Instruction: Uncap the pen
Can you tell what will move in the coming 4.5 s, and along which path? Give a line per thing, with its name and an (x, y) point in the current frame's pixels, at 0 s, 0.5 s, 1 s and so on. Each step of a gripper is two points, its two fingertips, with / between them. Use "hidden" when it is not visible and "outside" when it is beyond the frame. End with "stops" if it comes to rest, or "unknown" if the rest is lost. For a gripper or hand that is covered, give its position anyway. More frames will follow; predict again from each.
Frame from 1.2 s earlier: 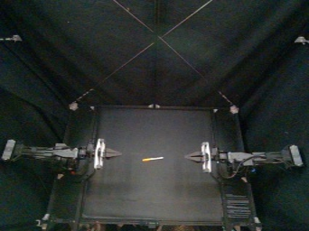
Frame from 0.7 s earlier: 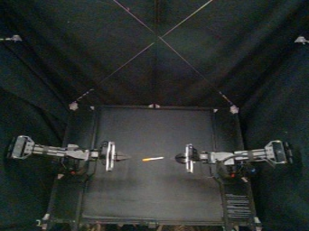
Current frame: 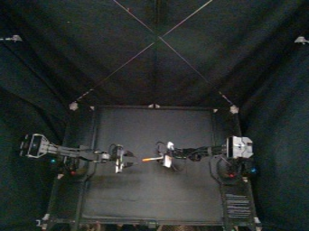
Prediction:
white pen body: (154, 159) (155, 158) (151, 159) (148, 162) (148, 161) (150, 161) (155, 161) stops
orange pen cap: (146, 160) (146, 157) (141, 158) (139, 161) (139, 161) (138, 160) (135, 160) stops
robot's right gripper: (161, 164)/(163, 154) (164, 164)/(164, 161) (157, 166)/(157, 163) (157, 167)/(157, 164) (157, 167)/(157, 164) (158, 166)/(158, 163) (164, 166)/(164, 163) stops

